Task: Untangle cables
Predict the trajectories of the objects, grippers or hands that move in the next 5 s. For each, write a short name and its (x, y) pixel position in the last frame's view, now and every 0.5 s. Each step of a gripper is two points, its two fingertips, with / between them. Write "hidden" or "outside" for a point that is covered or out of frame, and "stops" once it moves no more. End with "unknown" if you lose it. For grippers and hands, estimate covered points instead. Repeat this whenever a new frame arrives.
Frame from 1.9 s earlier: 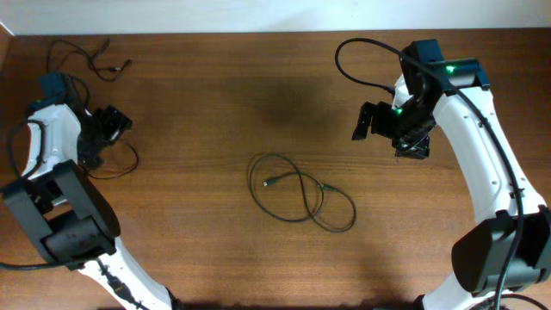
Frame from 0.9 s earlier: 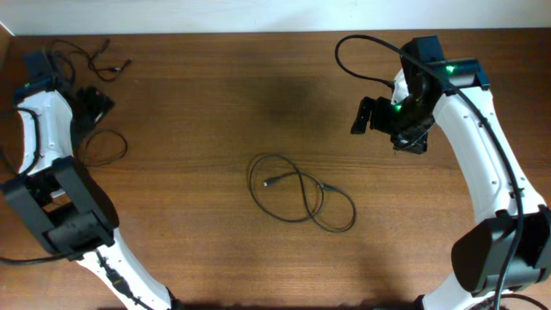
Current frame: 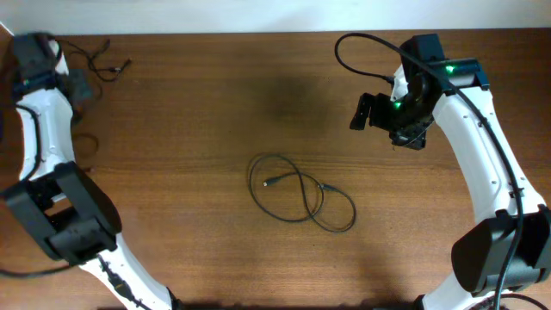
thin black cable: (77, 133) (53, 146) (59, 142) (66, 137) stops
thick dark grey USB cable: (300, 193) (300, 193) (300, 193) (300, 193) (300, 193) (300, 193) (300, 193) (300, 194) (294, 190) (263, 165) (280, 136)
robot's left gripper: (70, 91)/(70, 91) (9, 117)/(9, 117) (40, 89)/(40, 89) (26, 118)/(56, 87) (103, 113)/(130, 83) (247, 171)/(287, 169) (230, 211)/(265, 195) (244, 212)/(268, 202) (254, 197)/(254, 197) (212, 138)/(212, 138) (237, 109)/(237, 109)
robot's right gripper: (352, 126)/(391, 141) (352, 125)/(391, 140) (352, 125)/(391, 140) (352, 125)/(391, 139) (359, 133)/(398, 149) (407, 138)/(444, 165) stops

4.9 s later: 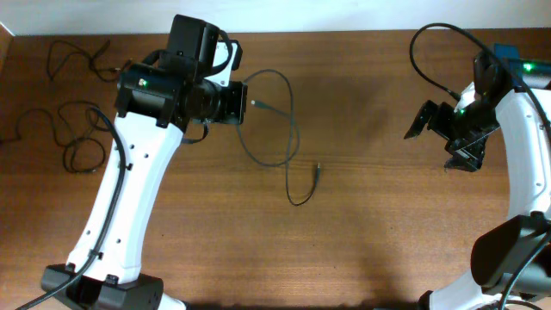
thick dark grey USB cable: (279, 135) (284, 138) (289, 141) (289, 140) (290, 141) (289, 142) (278, 147) (257, 160) (262, 170) (280, 177) (274, 177)
robot's left gripper: (237, 106)/(237, 106) (238, 115)/(238, 115) (255, 122)/(255, 122) (265, 120)/(265, 120) (259, 122)/(259, 122) (267, 122)/(267, 122) (236, 113)/(236, 113) (204, 118)/(204, 118) (236, 114)/(236, 114) (258, 134)/(258, 134) (222, 132)/(261, 126)
robot's right gripper: (407, 138)/(444, 164) (358, 130)/(393, 154) (300, 135)/(335, 130) (302, 136)/(312, 133) (293, 135)/(315, 130) (304, 135)/(305, 135) (300, 147)/(300, 147) (308, 128)/(312, 127) (294, 122)/(332, 120) (284, 118)/(306, 106) (290, 117)/(291, 117)

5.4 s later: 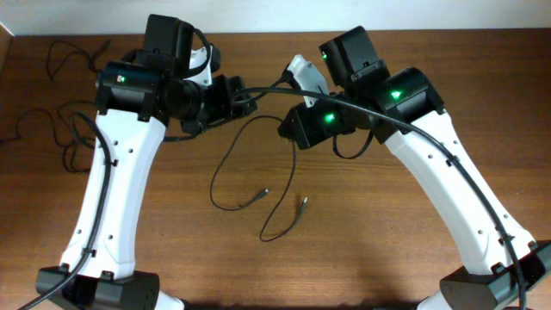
thick dark grey USB cable: (260, 178) (259, 172) (257, 171) (257, 171) (247, 173) (202, 166) (161, 152) (139, 159) (118, 171) (106, 178) (108, 179)
robot's left gripper: (223, 118)/(256, 106) (245, 125)/(264, 93) (255, 116)/(262, 93) (252, 112)/(257, 96) (246, 106)/(246, 106) (200, 126)/(200, 126) (142, 119)/(142, 119) (151, 116)/(151, 116) (82, 137)/(82, 137) (83, 137)/(83, 137) (75, 156)/(79, 154)
robot's right gripper: (281, 131)/(281, 131) (280, 118)/(280, 118) (261, 120)/(261, 120) (257, 118)/(258, 118) (248, 130)/(285, 126) (337, 123)/(381, 131) stops

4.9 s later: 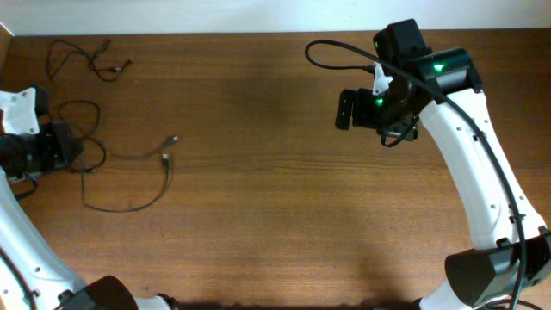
thick dark grey USB cable: (114, 175) (94, 189) (86, 190) (78, 189) (76, 189) (76, 189) (76, 189) (76, 189) (76, 192) (77, 196) (77, 200)
robot's left gripper: (82, 148)/(82, 148) (35, 205)/(68, 168) (20, 224)/(38, 180) (42, 202)/(64, 165) (97, 162)/(116, 150) (115, 168)/(123, 165) (121, 184)/(121, 184) (105, 176)/(123, 168) (117, 175)/(118, 175) (109, 153)/(109, 153) (105, 201)/(124, 196)

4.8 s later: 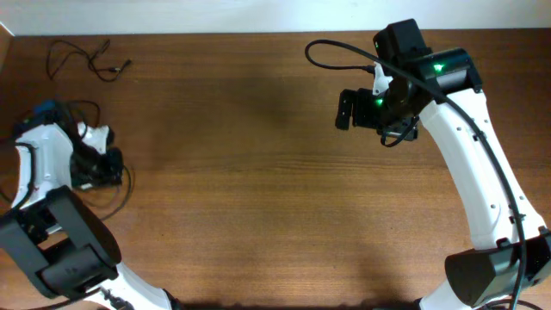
thick dark grey USB cable: (77, 198) (77, 203) (77, 203) (74, 211) (71, 219) (68, 224) stops
robot's left gripper: (122, 182)/(122, 182) (115, 179)/(131, 174) (120, 180)/(140, 174) (125, 187)/(131, 185) (119, 220)/(119, 220) (93, 208)/(113, 202) (39, 204)/(75, 179) (11, 247)/(36, 217) (2, 249)/(9, 237) outside (9, 225)/(32, 190)

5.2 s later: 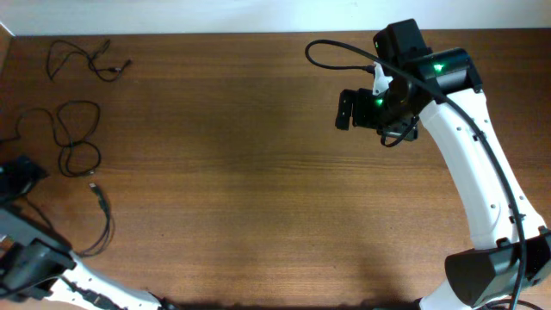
robot's left gripper: (25, 207)/(51, 175) (97, 205)/(124, 190) (106, 212)/(122, 203) (103, 203)/(113, 198) (114, 198)/(131, 189) (104, 130)/(132, 116) (149, 130)/(194, 131) stops
robot's right gripper: (339, 123)/(383, 131) (339, 123)/(383, 131) (339, 123)/(383, 131) (339, 123)/(383, 131) (339, 123)/(383, 131) (338, 120)/(382, 128) (370, 134)/(420, 143) (435, 212)/(495, 219) (436, 215)/(497, 221) (445, 208)/(507, 214) (408, 197)/(459, 192)

